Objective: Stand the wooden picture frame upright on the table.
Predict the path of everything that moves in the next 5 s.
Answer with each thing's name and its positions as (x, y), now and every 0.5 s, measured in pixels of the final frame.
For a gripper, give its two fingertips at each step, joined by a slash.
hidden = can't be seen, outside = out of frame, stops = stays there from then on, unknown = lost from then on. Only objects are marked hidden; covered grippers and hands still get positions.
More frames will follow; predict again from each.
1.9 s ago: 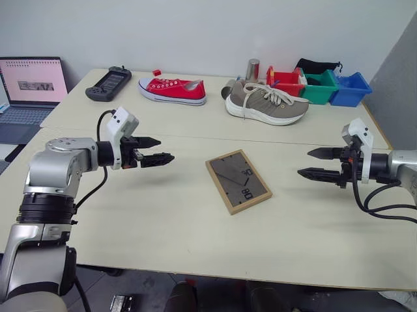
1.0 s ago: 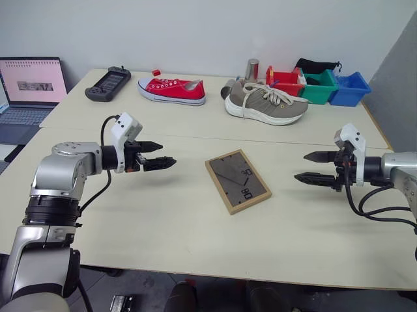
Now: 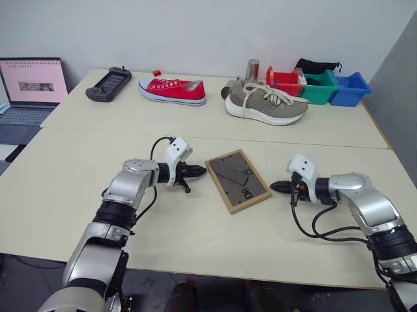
wooden picture frame: (238, 181) (233, 181) (231, 181) (231, 181) (231, 181) (231, 181) (228, 183) (228, 184) stops
left gripper: (207, 171)/(205, 169) (212, 168)/(211, 167) (195, 169)/(194, 168) (205, 173)/(202, 174) (209, 179)/(201, 182) (214, 180)/(205, 187) (223, 185)/(213, 191) (230, 187)/(219, 192) (233, 187)/(225, 190) stops
right gripper: (270, 187)/(271, 185) (255, 199)/(257, 197) (267, 193)/(268, 191) (264, 175)/(265, 174) (262, 172)/(263, 170) (254, 176)/(255, 174) (244, 172)/(246, 170) (241, 170)/(242, 167) (249, 178)/(251, 176) (258, 197)/(259, 195) (257, 207)/(259, 202)

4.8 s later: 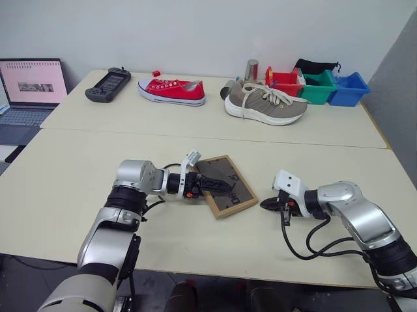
wooden picture frame: (225, 186) (225, 186) (223, 184) (221, 181) (221, 181) (221, 181) (223, 178) (220, 168) (218, 155) (217, 145) (216, 139)
left gripper: (232, 189)/(226, 190) (233, 188)/(226, 190) (233, 187)/(226, 190) (232, 186)/(226, 189) (232, 188)/(226, 190) (229, 191)/(225, 193) (230, 192)/(226, 193) (228, 181)/(225, 183) (227, 168)/(224, 171) (228, 158)/(226, 161) (227, 152)/(225, 156)
right gripper: (259, 205)/(261, 203) (253, 208)/(257, 199) (254, 208)/(258, 197) (255, 199)/(257, 189) (242, 180)/(245, 171) (241, 179)/(243, 171) (242, 178)/(244, 170) (247, 177)/(251, 169) (245, 177)/(249, 169) (237, 178)/(241, 170) (233, 173)/(238, 165)

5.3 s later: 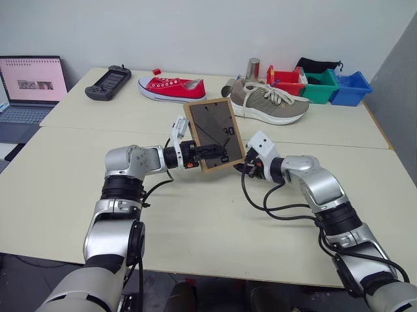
wooden picture frame: (214, 136) (217, 134) (210, 150) (214, 150) (215, 155) (216, 156) (220, 157) (222, 163) (223, 169) (226, 174) (229, 171)
left gripper: (226, 151)/(224, 154) (230, 151)/(227, 154) (219, 164)/(217, 166) (223, 165)/(221, 168) (224, 170)/(222, 172) (224, 172)/(222, 174) (227, 173)/(225, 175) (228, 178)/(225, 181) (229, 183)/(226, 186) (231, 187)/(227, 190) (222, 182)/(218, 189)
right gripper: (233, 166)/(237, 159) (237, 165)/(240, 158) (271, 174)/(274, 165) (229, 148)/(233, 141) (206, 143)/(213, 131) (210, 149)/(217, 143) (229, 155)/(232, 145) (228, 157)/(230, 148) (228, 159)/(229, 152) (229, 162)/(229, 156) (233, 159)/(232, 153)

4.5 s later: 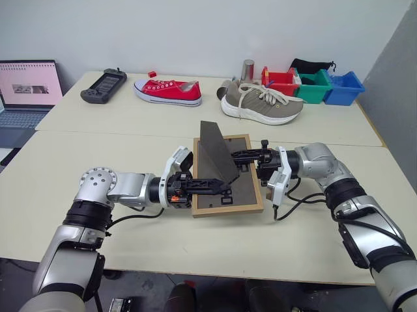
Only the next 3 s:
wooden picture frame: (226, 174) (229, 171) (232, 168) (229, 160) (219, 152) (211, 145) (213, 145)
left gripper: (231, 187)/(227, 190) (222, 182)/(218, 189) (214, 178)/(208, 188) (199, 172)/(190, 176) (189, 169)/(173, 162) (180, 166)/(159, 151) (180, 170)/(160, 154)
right gripper: (229, 162)/(229, 156) (233, 159)/(232, 153) (236, 156)/(235, 151) (231, 154)/(231, 150) (218, 156)/(221, 152) (207, 157)/(213, 153) (212, 168)/(225, 157)

